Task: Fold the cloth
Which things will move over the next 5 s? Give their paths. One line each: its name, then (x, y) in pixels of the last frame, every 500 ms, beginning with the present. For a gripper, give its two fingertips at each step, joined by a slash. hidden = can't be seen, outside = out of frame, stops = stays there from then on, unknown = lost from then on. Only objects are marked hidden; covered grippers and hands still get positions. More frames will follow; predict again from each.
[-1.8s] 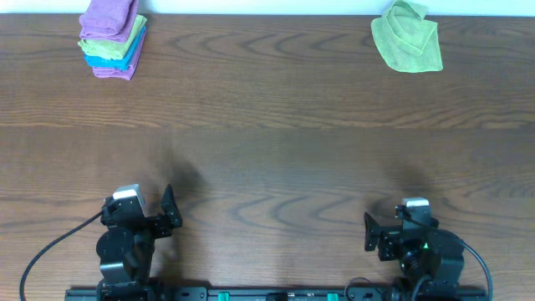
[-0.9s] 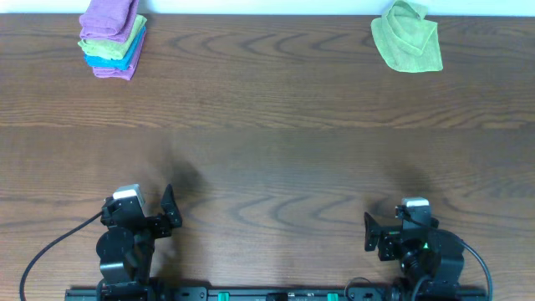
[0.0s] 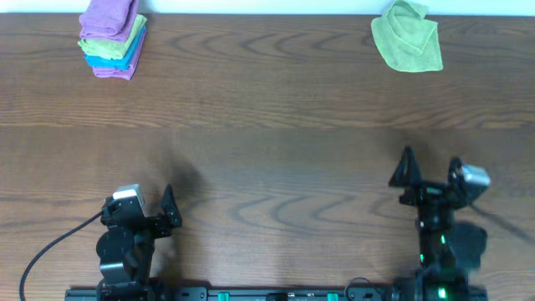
green cloth: (407, 40) (407, 40) (407, 40) (407, 40) (406, 38) (405, 35) (310, 55) (255, 112) (243, 145) (243, 145) (247, 142)
robot's right gripper: (407, 146)/(451, 155) (399, 62)/(442, 69) (418, 45)/(455, 48) (404, 44)/(437, 50) (398, 48)/(421, 55) (403, 40)/(403, 40) (318, 2)/(318, 2) (298, 66)/(347, 51) (262, 127)/(288, 114) (241, 164)/(262, 155) (241, 160)/(262, 155)

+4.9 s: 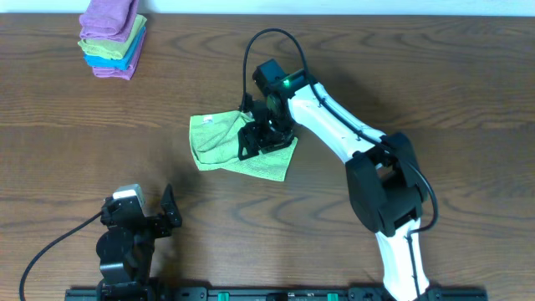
green cloth: (243, 145) (263, 130) (282, 116) (259, 121) (225, 131) (225, 131) (247, 122) (269, 112) (291, 102) (275, 113) (266, 117)
robot's right gripper: (240, 159)/(261, 153) (249, 155)/(249, 155) (303, 76)/(303, 76) (232, 100)/(235, 96) (240, 115)/(262, 91) (269, 89)/(297, 80) (257, 117)/(279, 110) (263, 109)/(263, 109) (312, 40)/(312, 40) (196, 122)/(225, 90) (270, 110)/(294, 97)

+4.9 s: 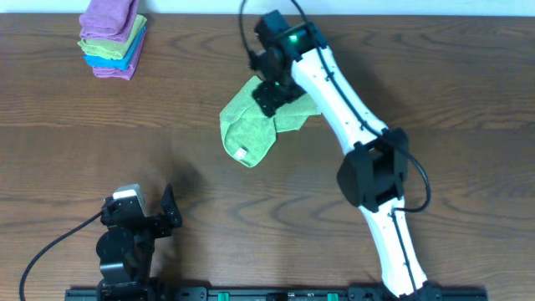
green cloth: (266, 117) (266, 117) (266, 117) (266, 117) (266, 117) (268, 113) (275, 103) (282, 92) (284, 88) (284, 88) (279, 88)
robot's right gripper: (265, 112)/(291, 97) (240, 92)/(259, 84) (287, 100)/(297, 99) (304, 94)/(321, 90) (318, 96)/(334, 96) (314, 103)/(315, 103) (310, 56)/(310, 56) (289, 24)/(323, 21) (304, 75)/(304, 75) (315, 96)/(315, 96) (298, 103)/(298, 103)

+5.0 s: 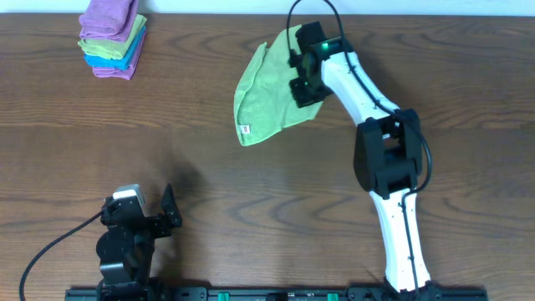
green cloth: (280, 88) (268, 91) (267, 84) (265, 75) stops
robot's right gripper: (302, 102)/(302, 102) (256, 125)/(256, 125) (285, 77)/(285, 77) (258, 76)/(259, 75) (247, 69)/(267, 63) (255, 61)/(275, 56) (290, 64)/(310, 65) (277, 67)/(297, 69) (273, 67)/(293, 71) (261, 73)/(275, 78) (265, 41)/(280, 44)

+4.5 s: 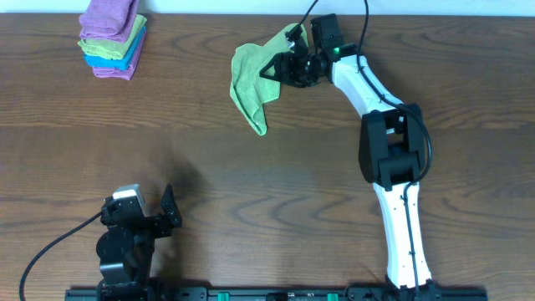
green cloth: (262, 74) (264, 74) (264, 74) (264, 74) (264, 74) (263, 75) (273, 84) (278, 92) stops
robot's left gripper: (128, 193)/(169, 187) (128, 193)/(169, 187) (128, 193)/(169, 187) (128, 193)/(169, 187) (128, 193)/(169, 187) (128, 193)/(169, 187) (128, 193)/(169, 187) (128, 193)/(169, 187) (128, 193)/(169, 187) (128, 193)/(169, 187) (147, 195)/(177, 183)
robot's right gripper: (262, 73)/(275, 77) (267, 41)/(284, 43) (282, 72)/(302, 73) (282, 48)/(302, 53) (278, 59)/(296, 67) (265, 70)/(274, 77) (284, 63)/(303, 66) (320, 72)/(327, 71) (305, 92)/(305, 92) (309, 76)/(309, 76) (310, 82)/(310, 82)

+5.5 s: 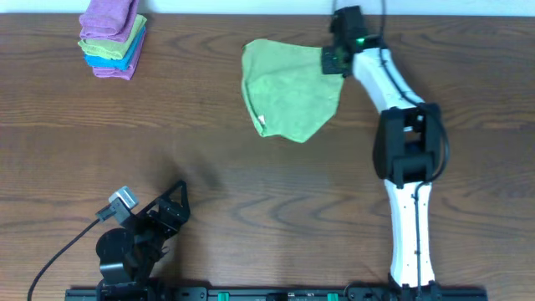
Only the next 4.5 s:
green cloth: (291, 87) (305, 85) (308, 84) (308, 84) (308, 84) (308, 84) (308, 84) (306, 87) (291, 100) (289, 100)
robot's left gripper: (161, 197)/(184, 183) (167, 204)/(191, 187) (187, 174)/(215, 170) (228, 119)/(263, 128) (263, 90)/(288, 100) (276, 105)/(277, 105) (262, 107)/(262, 107) (253, 114)/(254, 115) (232, 135)/(233, 135) (236, 136)/(236, 136)
robot's right gripper: (336, 63)/(336, 63) (350, 56)/(353, 57) outside (364, 38)/(396, 35) (378, 40)/(414, 36) (380, 37)/(416, 33) (383, 38)/(419, 35) (386, 38)/(424, 34) (376, 68)/(412, 65) (336, 122)/(363, 121)

